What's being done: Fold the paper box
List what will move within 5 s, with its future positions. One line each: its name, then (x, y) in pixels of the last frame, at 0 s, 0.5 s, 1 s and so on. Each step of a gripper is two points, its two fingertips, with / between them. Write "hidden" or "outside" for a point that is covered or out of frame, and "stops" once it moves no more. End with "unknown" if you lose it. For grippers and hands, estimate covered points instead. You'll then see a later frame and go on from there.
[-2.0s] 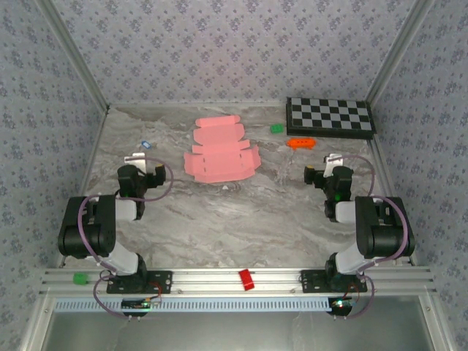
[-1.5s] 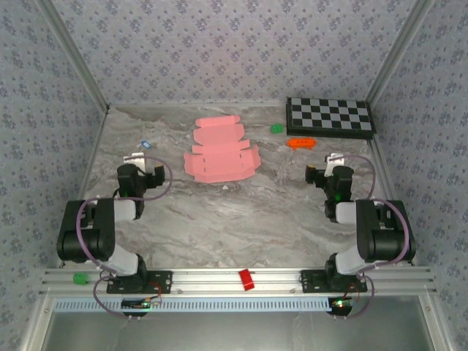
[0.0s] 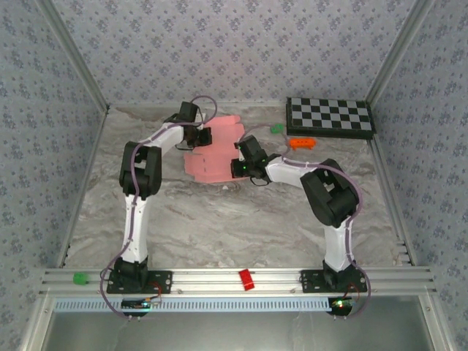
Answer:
pink paper box: (222, 151) (216, 159) (222, 168) (227, 176) (227, 177) (227, 181) (227, 189) (224, 196) stops
robot's left gripper: (209, 142)/(210, 142) (204, 153)/(204, 153) (212, 182)/(212, 182) (213, 175)/(216, 175) (204, 171)/(204, 171) (202, 189)/(202, 189) (212, 206)/(212, 206) (213, 203)/(215, 203) (202, 164)/(211, 163) (197, 157)/(208, 155) (200, 159)/(209, 158)
robot's right gripper: (235, 168)/(236, 168) (239, 173)/(240, 173) (255, 172)/(255, 171) (254, 167)/(255, 167) (256, 179)/(256, 179) (251, 172)/(251, 172) (238, 167)/(238, 167) (229, 175)/(229, 175) (239, 174)/(239, 174) (238, 178)/(238, 178) (238, 178)/(238, 178)

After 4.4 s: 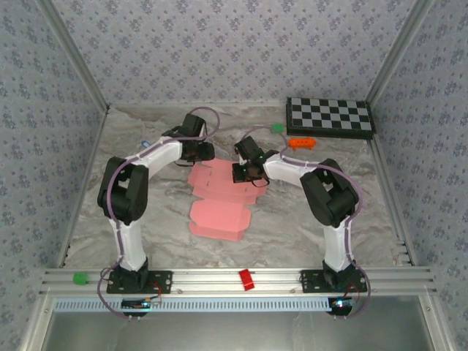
robot's left gripper: (198, 156)/(209, 155) (199, 159)/(209, 157) (201, 159)/(210, 157) (205, 158)/(213, 157) (210, 157)/(218, 156) (216, 157)/(224, 157) (215, 157)/(222, 157) (190, 165)/(201, 164) (185, 193)/(199, 189) (193, 195)/(204, 190) (201, 192)/(211, 189)

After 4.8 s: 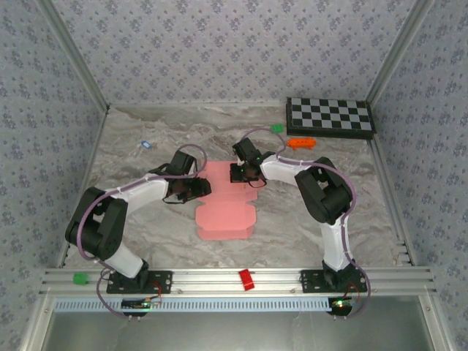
pink paper box: (226, 198) (226, 198) (226, 198) (227, 198) (230, 198) (230, 197) (230, 197) (231, 197) (232, 196) (232, 196) (234, 189)
robot's left gripper: (197, 195)/(208, 191) (205, 194)/(216, 192) (202, 190)/(213, 188) (211, 188)/(211, 188) (218, 204)/(218, 204) (214, 197)/(214, 197) (216, 191)/(217, 191) (222, 192)/(222, 192) (223, 192)/(223, 192) (223, 192)/(223, 192) (216, 191)/(224, 190)
robot's right gripper: (236, 177)/(236, 177) (235, 177)/(236, 177) (236, 177)/(236, 177) (239, 177)/(239, 177) (244, 179)/(244, 179) (251, 184)/(252, 184) (251, 163)/(260, 162) (252, 167)/(261, 165) (252, 169)/(260, 168) (254, 170)/(256, 169) (254, 163)/(254, 163)

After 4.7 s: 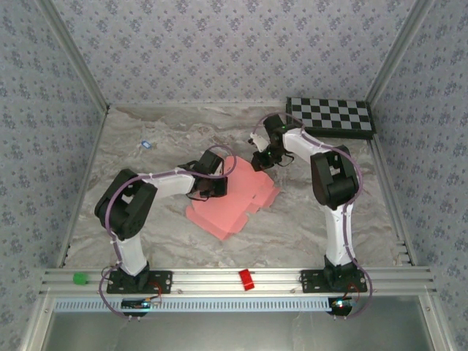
pink paper box: (233, 196) (235, 184) (237, 175) (236, 172) (235, 172) (235, 172) (234, 172) (233, 173) (233, 173) stops
robot's left gripper: (223, 192)/(223, 192) (209, 187)/(220, 186) (202, 196)/(208, 194) (208, 194)/(211, 193) (212, 196)/(215, 194) (214, 195)/(217, 194) (209, 192)/(219, 188) (174, 170)/(187, 165) (176, 161)/(187, 159) (182, 154)/(193, 155) (187, 158)/(197, 159)
robot's right gripper: (254, 170)/(255, 169) (255, 156)/(255, 155) (250, 147)/(250, 147) (244, 148)/(244, 147) (241, 149)/(241, 149) (239, 150)/(239, 150) stops

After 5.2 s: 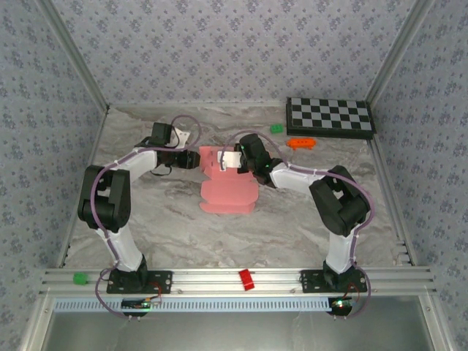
pink paper box: (232, 178) (232, 169) (232, 166) (232, 170) stops
robot's left gripper: (189, 160)/(198, 161) (184, 156)/(194, 157) (178, 151)/(188, 151) (182, 156)/(191, 156) (191, 157)/(199, 157) (198, 159)/(206, 160) (203, 160)/(210, 161) (192, 150)/(201, 152) (184, 144)/(193, 143) (192, 152)/(200, 152) (199, 155)/(207, 155)

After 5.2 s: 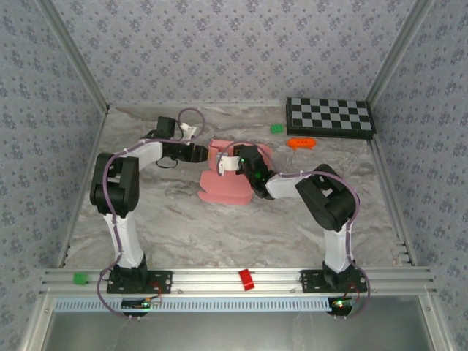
pink paper box: (233, 171) (233, 171) (232, 171) (230, 170) (230, 170) (230, 170) (229, 171) (228, 171) (227, 172) (227, 171) (222, 173)
robot's right gripper: (236, 148)/(236, 148) (236, 148)/(236, 148) (235, 147)/(235, 147) (234, 147)/(234, 147) (234, 147)/(234, 147) (234, 147)/(234, 147) (232, 148)/(232, 148) (231, 150)/(231, 149) (230, 150)/(230, 150) (228, 148)/(228, 148) (226, 155)/(230, 141)

